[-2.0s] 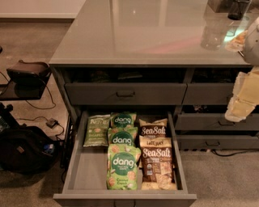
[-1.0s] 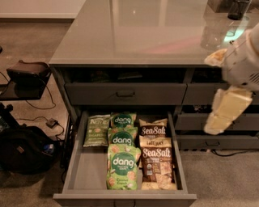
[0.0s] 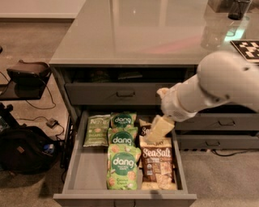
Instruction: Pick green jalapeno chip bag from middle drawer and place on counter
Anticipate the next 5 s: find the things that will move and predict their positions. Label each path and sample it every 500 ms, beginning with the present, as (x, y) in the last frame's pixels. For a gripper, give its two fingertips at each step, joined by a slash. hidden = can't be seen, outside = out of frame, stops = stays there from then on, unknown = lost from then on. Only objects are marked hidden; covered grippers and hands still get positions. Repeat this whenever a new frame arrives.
robot gripper: (148, 141)/(158, 92) (135, 145)/(146, 99) (122, 148)/(134, 107) (112, 152)/(122, 114) (107, 153)/(117, 118) (104, 153)/(115, 121) (104, 153)/(115, 121) (100, 151)/(111, 119) (96, 148)/(109, 117) (92, 145)/(106, 116) (90, 144)/(105, 116)

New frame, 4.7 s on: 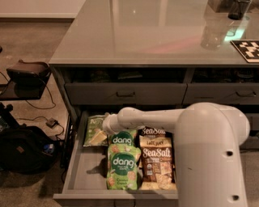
robot gripper: (91, 144)/(106, 115) (90, 143)/(105, 117) (88, 144)/(103, 119) (87, 145)/(101, 121) (84, 145)/(99, 121) (84, 146)/(99, 122) (86, 147)/(100, 123) (86, 147)/(100, 125) (89, 144)/(98, 127) (90, 141)/(95, 132) (91, 139)/(96, 131)

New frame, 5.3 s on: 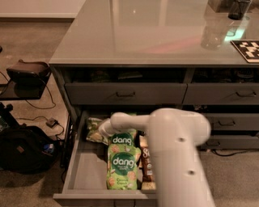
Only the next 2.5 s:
green jalapeno chip bag: (98, 131) (100, 130) (101, 131) (106, 122) (113, 107) (122, 101)
robot gripper: (93, 138)/(97, 130) (96, 140)/(100, 131) (98, 143)/(102, 131) (102, 135)/(107, 122) (108, 120)/(115, 106) (115, 113)/(123, 99)

